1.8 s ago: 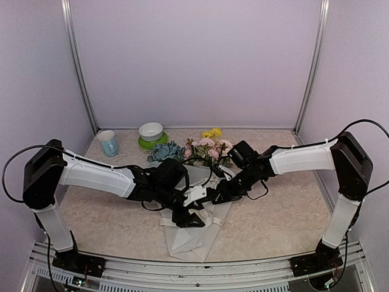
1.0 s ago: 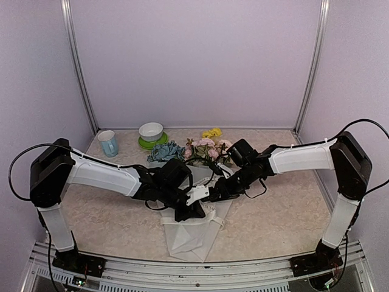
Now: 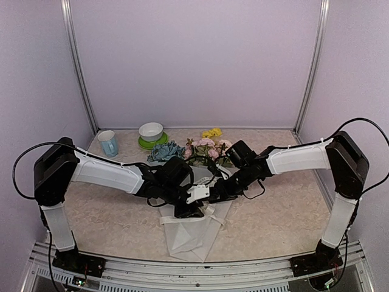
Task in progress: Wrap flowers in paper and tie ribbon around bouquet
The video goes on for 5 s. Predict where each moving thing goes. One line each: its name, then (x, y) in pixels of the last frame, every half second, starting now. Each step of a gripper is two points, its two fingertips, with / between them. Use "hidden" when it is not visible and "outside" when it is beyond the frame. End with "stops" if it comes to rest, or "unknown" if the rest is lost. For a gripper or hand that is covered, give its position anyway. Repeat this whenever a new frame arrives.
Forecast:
cream printed ribbon: (199, 213) (194, 207) (194, 203) (192, 202) (189, 200) (185, 198) (185, 196) (184, 198) (185, 202) (185, 201) (185, 206)
robot's left gripper: (202, 207)/(202, 216) (202, 204)/(202, 204) (193, 182)/(193, 182) (192, 181)/(193, 182) (186, 176)/(186, 176) (184, 173)/(184, 173) (181, 171)/(181, 171) (177, 180)/(177, 180) (177, 191)/(177, 191) stops
robot's right gripper: (210, 201)/(214, 201) (205, 198)/(209, 198) (197, 214)/(199, 213) (206, 205)/(209, 205) (204, 201)/(206, 199) (189, 208)/(194, 203) (191, 211)/(191, 210) (192, 200)/(192, 200) (198, 195)/(199, 195) (198, 191)/(206, 187) (198, 195)/(206, 191)

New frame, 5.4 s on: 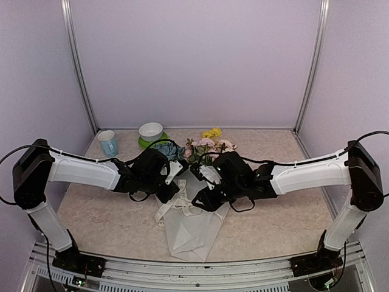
paper-wrapped flower bouquet: (193, 189) (193, 189) (193, 189) (193, 189) (193, 189) (193, 189) (193, 189) (193, 189) (192, 187) (191, 177) (195, 166)
cream printed ribbon: (184, 206) (184, 206) (184, 206) (184, 199) (188, 204) (193, 212) (193, 212) (194, 206) (197, 193) (205, 183) (210, 187)
robot's left gripper: (178, 190)/(178, 190) (177, 191)/(177, 191) (177, 191)/(177, 191) (172, 176)/(173, 176) (182, 183)/(189, 192) (156, 165)/(169, 176) (163, 187)/(177, 192) (173, 192)/(173, 192) (148, 182)/(148, 182) (127, 186)/(128, 186) (115, 185)/(115, 185)
robot's right gripper: (193, 204)/(198, 200) (183, 216)/(189, 210) (192, 219)/(194, 217) (185, 215)/(185, 215) (209, 202)/(209, 202) (221, 208)/(221, 208) (221, 207)/(221, 207) (218, 200)/(218, 200) (223, 154)/(223, 154) (252, 156)/(252, 156) (290, 178)/(290, 178)

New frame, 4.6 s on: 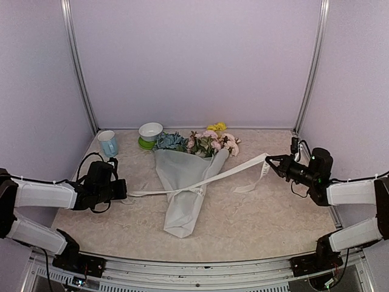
paper-wrapped flower bouquet: (191, 172) (197, 163) (198, 164) (199, 165) stops
cream printed ribbon: (210, 182) (210, 188) (207, 195) (208, 196) (209, 198) (210, 199) (214, 184) (212, 182) (210, 188) (210, 190) (210, 193)
robot's left gripper: (124, 186)/(124, 186) (112, 184)/(112, 184) (105, 185)/(105, 184) (103, 186)/(104, 185) (102, 186)/(102, 186) (102, 189)/(102, 189) (155, 134)/(155, 134) (184, 123)/(184, 123) (180, 126)/(180, 126) (178, 132)/(178, 132) (176, 134)/(176, 134)
robot's right gripper: (267, 158)/(267, 158) (294, 180)/(294, 180) (301, 193)/(301, 193) (306, 198)/(306, 199) (308, 199)/(308, 199) (311, 198)/(311, 198) (285, 161)/(285, 161) (247, 185)/(250, 185) (220, 169)/(230, 165) (187, 193)/(192, 189) (185, 193)/(186, 192)

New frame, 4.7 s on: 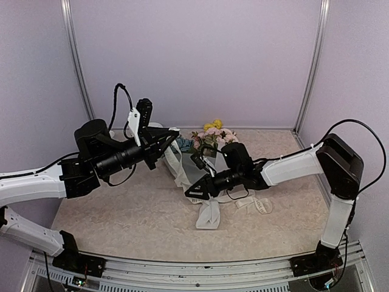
cream printed ribbon: (210, 190) (210, 195) (210, 199) (210, 203) (210, 204) (213, 202) (218, 200) (221, 198) stops
robot's left gripper: (177, 132)/(177, 132) (175, 134)/(178, 137) (170, 162)/(173, 183) (168, 181)/(178, 194) (184, 187)/(185, 188) (183, 164)/(183, 164) (191, 175)/(192, 175) (194, 181)/(194, 182) (194, 184)/(194, 184) (192, 182)/(195, 188) (180, 178)/(189, 194)
robot's right gripper: (186, 195)/(190, 191) (185, 191)/(185, 191) (188, 186)/(188, 186) (187, 183)/(187, 183) (188, 185)/(188, 185) (190, 189)/(194, 182) (192, 180)/(195, 173) (191, 181)/(193, 175) (190, 183)/(192, 177) (190, 181)/(190, 180) (190, 176)/(190, 176)

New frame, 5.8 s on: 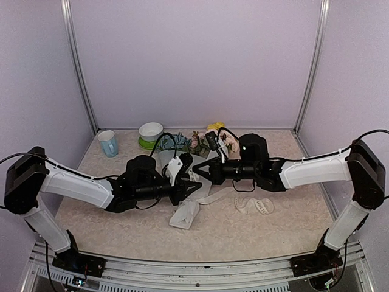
cream printed ribbon: (222, 196) (221, 196) (218, 195) (215, 194) (216, 192) (217, 191) (215, 190) (200, 189) (184, 188) (191, 193) (195, 197)
robot's left gripper: (197, 180)/(201, 185) (197, 181)/(197, 181) (192, 182)/(192, 182) (190, 179)/(190, 179) (189, 180)/(189, 180) (189, 181)/(189, 181) (189, 181)/(189, 181) (189, 195)/(189, 195) (190, 202)/(190, 202) (191, 202)/(191, 203) (188, 197)/(189, 198)
robot's right gripper: (193, 170)/(193, 170) (215, 169)/(228, 167) (246, 213)/(257, 212) (266, 200)/(278, 200) (275, 177)/(286, 179) (269, 185)/(279, 187) (275, 160)/(275, 160) (147, 87)/(147, 87) (113, 138)/(121, 131) (145, 143)/(158, 127) (194, 195)/(196, 181)

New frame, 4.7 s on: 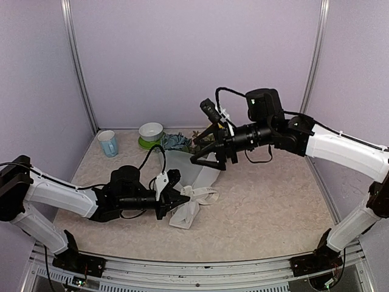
cream printed ribbon: (196, 196) (194, 197) (194, 198) (193, 198) (187, 197) (181, 197) (178, 194) (189, 193) (202, 201) (209, 210) (207, 210)
robot's left gripper: (189, 198)/(189, 198) (188, 198)/(188, 198) (187, 197)/(187, 197) (185, 194)/(188, 204) (146, 164)/(163, 172) (140, 194)/(150, 194) (146, 174)/(147, 174) (195, 175)/(195, 175) (255, 215)/(255, 215) (254, 211)/(248, 245) (183, 151)/(190, 162)
robot's right gripper: (191, 161)/(194, 144) (186, 192)/(187, 183) (185, 196)/(184, 191) (183, 192)/(183, 192) (185, 190)/(185, 190) (186, 191)/(186, 191) (187, 189)/(187, 189) (191, 179)/(191, 179) (190, 172)/(190, 172) (191, 174)/(191, 174) (188, 172)/(188, 172)

